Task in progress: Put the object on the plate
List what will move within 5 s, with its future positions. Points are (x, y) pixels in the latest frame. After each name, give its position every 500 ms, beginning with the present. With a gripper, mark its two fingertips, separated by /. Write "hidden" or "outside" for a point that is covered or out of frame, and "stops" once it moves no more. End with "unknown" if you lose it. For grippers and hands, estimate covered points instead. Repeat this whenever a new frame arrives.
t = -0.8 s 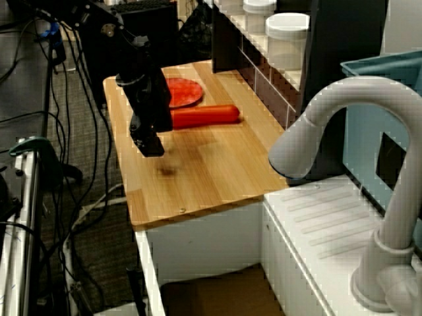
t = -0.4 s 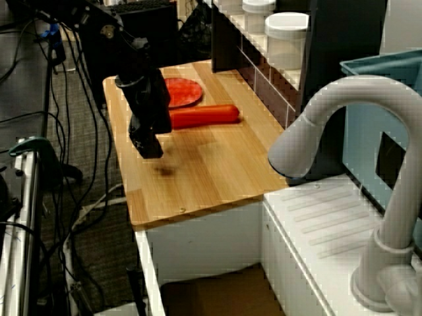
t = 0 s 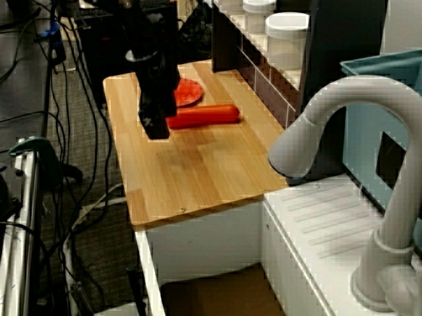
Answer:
red toy sausage: (202, 117) (202, 117) (202, 117) (202, 117) (202, 117) (203, 118) (199, 114) (186, 86) (175, 64) (169, 54) (168, 63)
black robot gripper: (160, 138)/(152, 126) (173, 123)/(167, 110) (183, 116)/(179, 102) (189, 123)/(186, 108) (195, 129)/(193, 113) (198, 131)/(195, 116) (194, 125)/(191, 112) (181, 96)/(178, 84) (170, 75)/(167, 63) (165, 65)/(162, 54) (164, 74)/(161, 63)

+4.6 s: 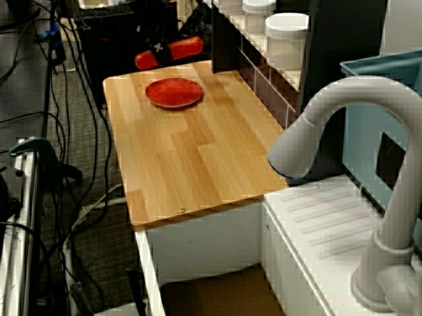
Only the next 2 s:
red toy sausage: (169, 53) (168, 66) (167, 78) (168, 85) (171, 79)
black robot gripper: (165, 65)/(162, 53) (164, 76)/(160, 65) (162, 88)/(159, 76) (163, 95)/(160, 83) (167, 89)/(164, 77)

